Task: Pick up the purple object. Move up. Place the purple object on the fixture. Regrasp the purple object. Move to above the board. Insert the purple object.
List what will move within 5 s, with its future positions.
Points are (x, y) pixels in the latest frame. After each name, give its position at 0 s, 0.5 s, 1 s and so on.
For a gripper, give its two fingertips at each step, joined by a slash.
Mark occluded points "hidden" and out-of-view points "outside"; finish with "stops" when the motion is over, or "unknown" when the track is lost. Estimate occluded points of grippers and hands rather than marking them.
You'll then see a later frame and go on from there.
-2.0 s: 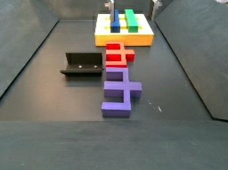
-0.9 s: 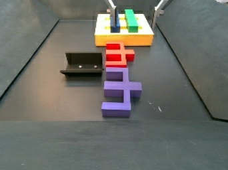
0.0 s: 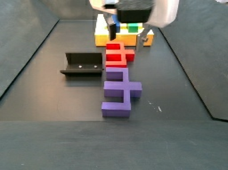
purple three-pronged block: (120, 92) (120, 92) (120, 92) (120, 92) (120, 92) (120, 92) (120, 92) (119, 91) (119, 91) (118, 90) (117, 80)
gripper: (113, 38)/(137, 48) (116, 42)/(133, 56) (126, 54)/(137, 71) (133, 66)/(138, 85) (136, 75)/(138, 95) (135, 80)/(136, 100) (134, 86)/(134, 95) (133, 86)/(133, 95) (132, 85)/(131, 94) (133, 86)/(133, 95) (134, 73)/(134, 82)

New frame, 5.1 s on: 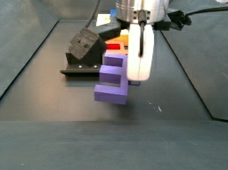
purple three-pronged block: (116, 78) (104, 68) (96, 58) (90, 49) (87, 39) (86, 33) (86, 31) (87, 33) (86, 38) (82, 46) (79, 50)
gripper: (134, 73)/(133, 82) (121, 61)/(121, 70) (110, 48)/(113, 56) (102, 38)/(107, 43) (96, 28)/(103, 31) (92, 21)/(101, 23) (88, 21)/(99, 21) (87, 21)/(99, 22) (80, 26)/(93, 26) (74, 33)/(86, 33) (72, 37)/(84, 37)

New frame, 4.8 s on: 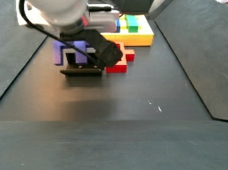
purple three-pronged block: (81, 49) (78, 51) (75, 49) (73, 49) (73, 52) (73, 54) (76, 57) stops
gripper: (73, 35)/(85, 35) (71, 38)/(83, 38) (66, 33)/(78, 33) (66, 34)/(78, 34) (66, 40)/(78, 40) (66, 41)/(78, 41) (69, 44)/(81, 44) (62, 44)/(88, 44) (59, 37)/(85, 36) (56, 33)/(83, 32) (53, 32)/(82, 29)

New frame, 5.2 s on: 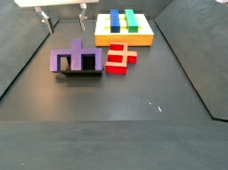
gripper: (52, 31)/(81, 29) (51, 28)/(81, 26) (52, 25)/(83, 25) (55, 22)/(85, 24) (60, 32)/(87, 34) (61, 39)/(86, 40) (62, 43)/(88, 43) (63, 46)/(89, 46) (63, 47)/(89, 47) (70, 45)/(82, 45) (71, 43)/(83, 43)

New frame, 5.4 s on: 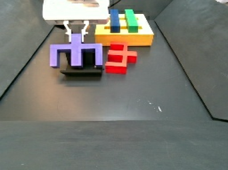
purple three-pronged block: (76, 53) (74, 34) (64, 1) hidden hidden hidden hidden hidden hidden (123, 1) (123, 2)
gripper: (71, 42)/(82, 42) (68, 25)/(81, 25) outside outside outside outside outside outside outside outside outside

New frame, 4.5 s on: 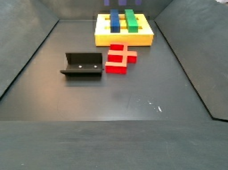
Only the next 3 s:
purple three-pronged block: (123, 1) (123, 2) (123, 3) (123, 5) (123, 7) (123, 9) (122, 11)
gripper: outside outside outside outside outside outside (117, 1)/(125, 1)

